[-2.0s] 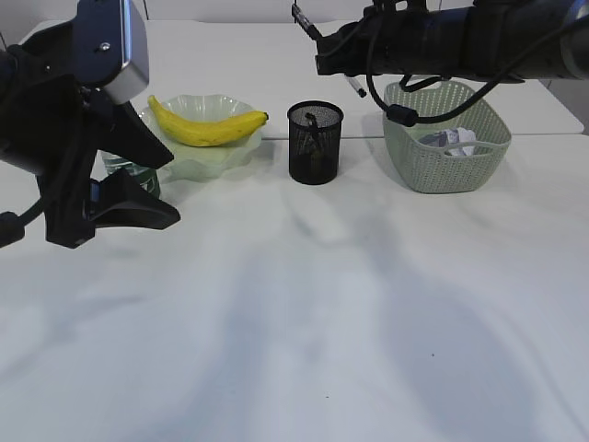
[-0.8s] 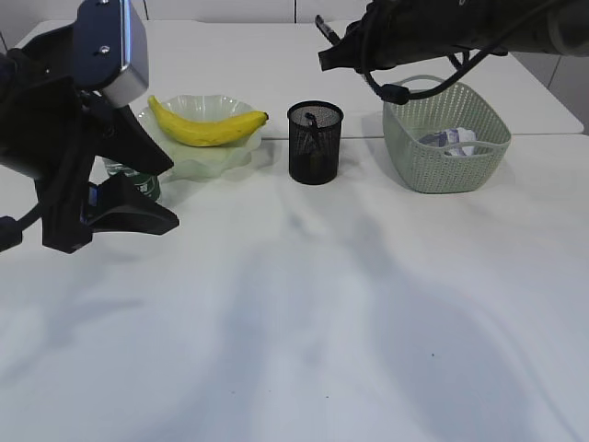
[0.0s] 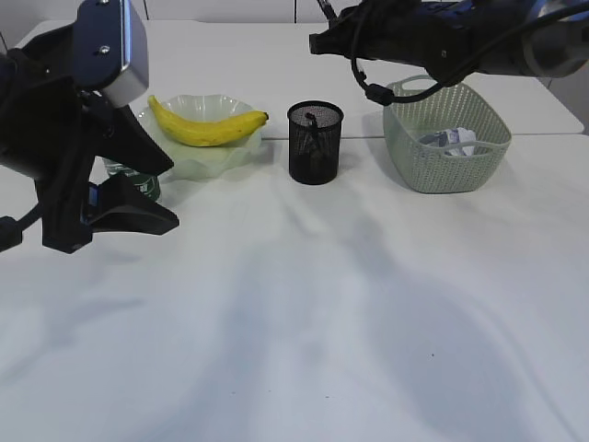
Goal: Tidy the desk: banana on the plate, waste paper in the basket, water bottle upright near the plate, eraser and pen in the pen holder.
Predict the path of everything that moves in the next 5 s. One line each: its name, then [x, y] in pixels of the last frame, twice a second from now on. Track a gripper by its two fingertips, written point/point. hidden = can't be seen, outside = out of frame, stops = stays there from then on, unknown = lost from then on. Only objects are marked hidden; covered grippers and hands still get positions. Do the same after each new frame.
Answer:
black pen: [341, 34] [324, 34] [324, 40] [316, 48] [310, 55] [308, 74] [308, 88] [307, 101] [307, 119] [307, 130] [307, 130]
robot's right gripper: [340, 29]/[344, 28] [323, 21]/[327, 20] [329, 24]/[333, 24] [319, 52]/[323, 51] [314, 53]/[318, 52] [311, 69]/[314, 68] [311, 74]/[314, 73] [307, 77]/[312, 75] [312, 77]/[319, 74] [309, 78]/[320, 73] [315, 22]/[328, 17]

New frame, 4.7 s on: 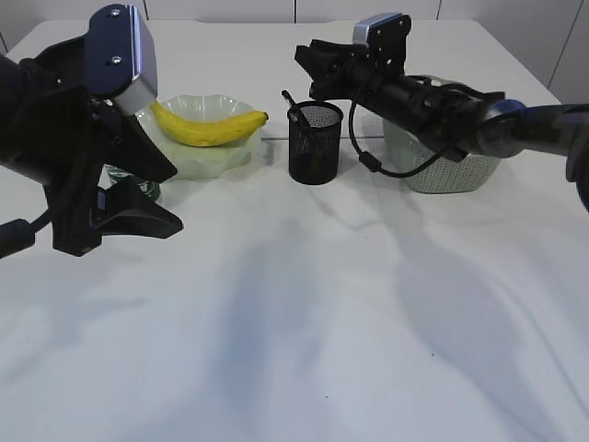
robot's left gripper: [173, 178]/[180, 220] [171, 179]/[183, 217] [159, 183]/[176, 216] [123, 155]/[143, 192] [108, 190]/[128, 223] [11, 165]/[32, 206] outside outside outside stops
robot's right gripper: [306, 51]/[319, 46] [315, 4]/outside outside outside outside outside outside outside outside outside outside

